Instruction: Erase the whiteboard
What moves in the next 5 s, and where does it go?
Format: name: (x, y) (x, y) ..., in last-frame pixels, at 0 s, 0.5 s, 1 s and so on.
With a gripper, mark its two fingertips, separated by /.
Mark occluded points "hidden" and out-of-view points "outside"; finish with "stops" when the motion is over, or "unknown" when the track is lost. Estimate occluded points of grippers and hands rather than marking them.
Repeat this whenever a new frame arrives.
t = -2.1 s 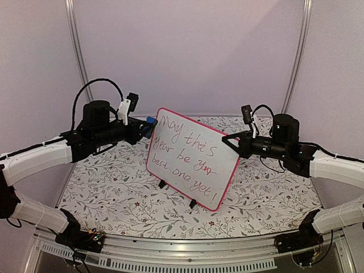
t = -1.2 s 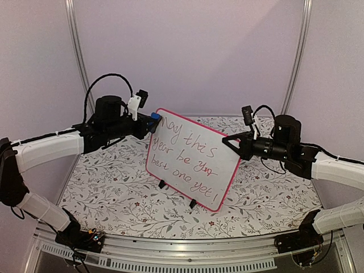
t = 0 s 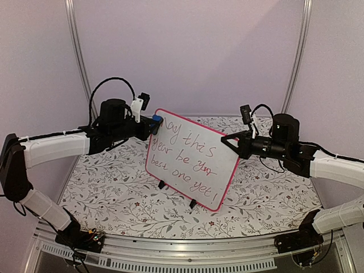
blue eraser: (156, 125) (156, 125) (155, 127) (155, 133) (155, 132) (154, 131) (156, 121) (154, 127) (153, 132) (152, 135) (152, 138)
robot's left gripper: (154, 122)/(157, 123) (153, 122)/(157, 123) (154, 125)/(158, 126) (154, 130)/(157, 131) (153, 130)/(157, 131) (153, 129)/(156, 129) (154, 117)/(158, 118) (152, 125)/(156, 125) (152, 130)/(155, 131) (152, 132)/(155, 132) (151, 137)/(154, 137)

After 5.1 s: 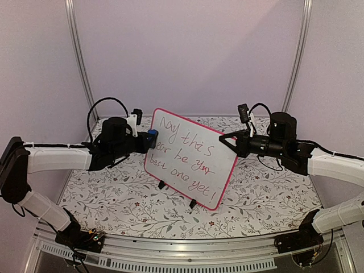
blue eraser: (152, 139) (155, 129) (155, 126) (153, 135) (153, 138) (155, 134) (156, 129) (156, 127) (157, 125) stops
robot's left gripper: (151, 137)/(154, 137) (153, 126)/(157, 126) (154, 120)/(158, 121) (151, 135)/(155, 135) (151, 137)/(154, 137) (154, 131)/(158, 131) (155, 127)/(159, 127) (156, 124)/(159, 124) stops

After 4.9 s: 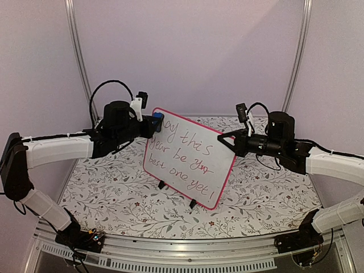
blue eraser: (157, 122) (155, 128) (154, 133) (155, 132) (157, 125) (157, 125) (156, 131) (155, 135) (156, 133) (158, 127) (159, 127)
robot's left gripper: (156, 120)/(159, 121) (155, 126)/(158, 126) (153, 132)/(157, 133) (154, 131)/(157, 131) (156, 122)/(160, 122) (156, 122)/(160, 122) (155, 128)/(159, 128) (154, 134)/(158, 134) (156, 131)/(160, 132) (157, 124)/(161, 124) (158, 123)/(161, 124)

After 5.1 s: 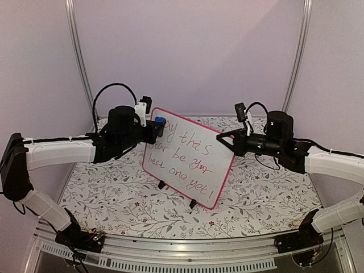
blue eraser: (159, 127) (158, 132) (158, 136) (160, 130) (161, 128) (161, 127) (160, 133) (159, 137) (161, 133) (163, 129) (164, 125)
robot's left gripper: (158, 125)/(161, 125) (157, 132)/(161, 133) (156, 135)/(160, 136) (158, 127)/(162, 128) (160, 122)/(164, 123) (160, 124)/(164, 125) (158, 132)/(162, 133) (158, 135)/(162, 136) (161, 131)/(164, 132) (163, 124)/(167, 125) (163, 122)/(167, 123)

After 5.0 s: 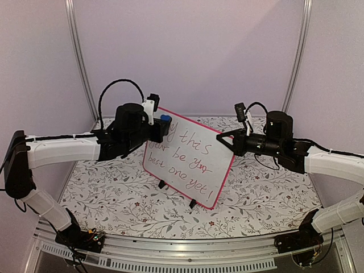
blue eraser: (164, 125) (162, 136) (162, 139) (167, 134) (168, 129) (167, 132) (165, 138) (168, 134) (171, 130) (173, 129) (170, 134)
robot's left gripper: (163, 123)/(167, 124) (161, 134)/(165, 135) (160, 138)/(164, 139) (165, 131)/(169, 132) (167, 125)/(171, 126) (165, 132)/(169, 133) (163, 135)/(167, 136) (166, 134)/(170, 135) (171, 127)/(175, 129) (172, 125)/(176, 126) (168, 131)/(172, 132)

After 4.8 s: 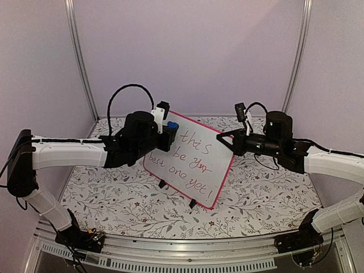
blue eraser: (171, 132) (168, 137) (167, 140) (164, 145) (162, 148) (162, 146) (163, 140) (164, 132) (164, 130) (164, 140) (163, 147)
robot's left gripper: (169, 129)/(173, 131) (166, 135)/(170, 136) (165, 138)/(169, 140) (163, 143)/(167, 144) (161, 146)/(165, 147) (160, 145)/(164, 146) (160, 136)/(164, 138) (162, 129)/(166, 130) (162, 128)/(166, 129) (163, 136)/(167, 137) (162, 145)/(166, 146)

